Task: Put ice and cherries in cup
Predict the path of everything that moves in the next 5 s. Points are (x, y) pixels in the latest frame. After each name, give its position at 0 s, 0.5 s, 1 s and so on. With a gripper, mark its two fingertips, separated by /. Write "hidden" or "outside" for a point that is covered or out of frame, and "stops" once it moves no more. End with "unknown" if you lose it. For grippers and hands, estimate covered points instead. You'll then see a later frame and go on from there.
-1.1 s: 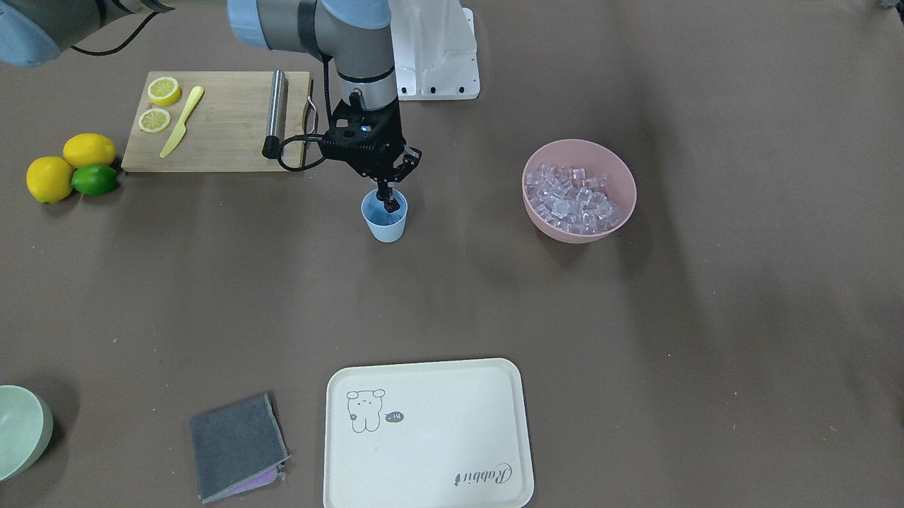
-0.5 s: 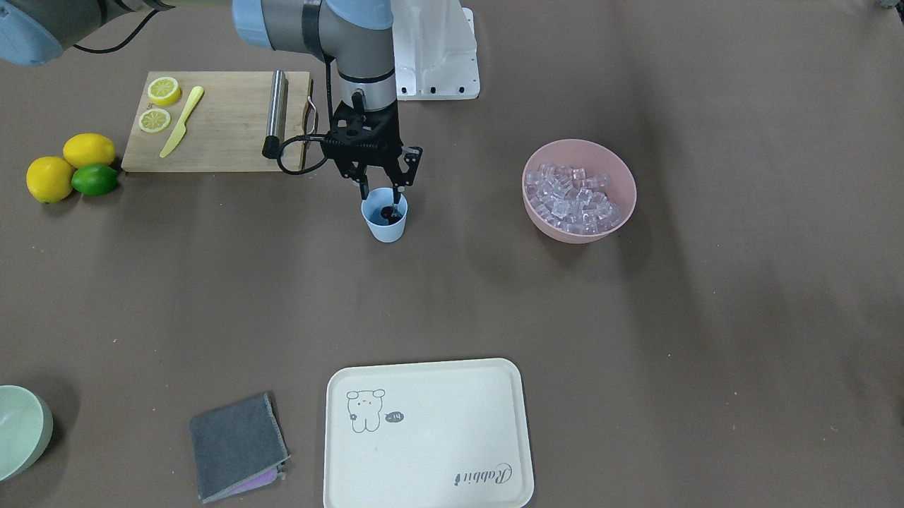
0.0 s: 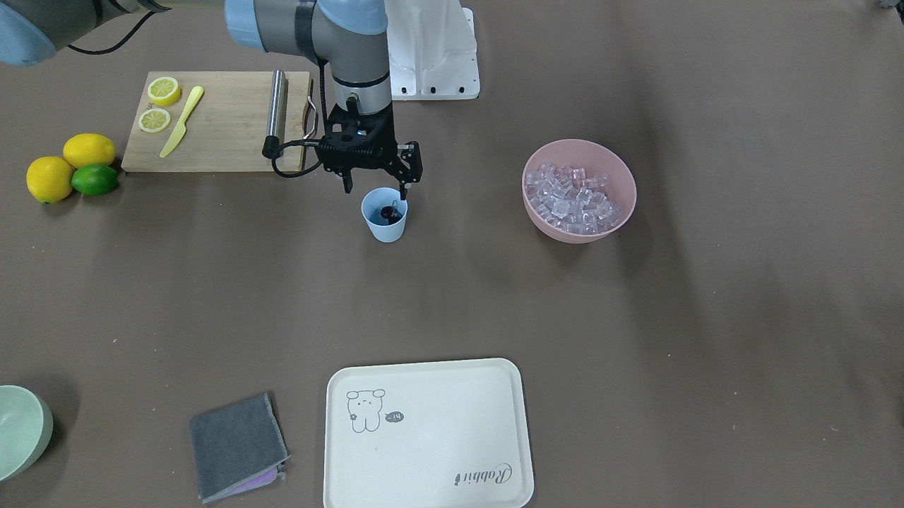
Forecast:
robot's right gripper: (375, 208)/(323, 203) (267, 242)/(203, 244) (95, 256)/(18, 265) outside outside outside outside stops

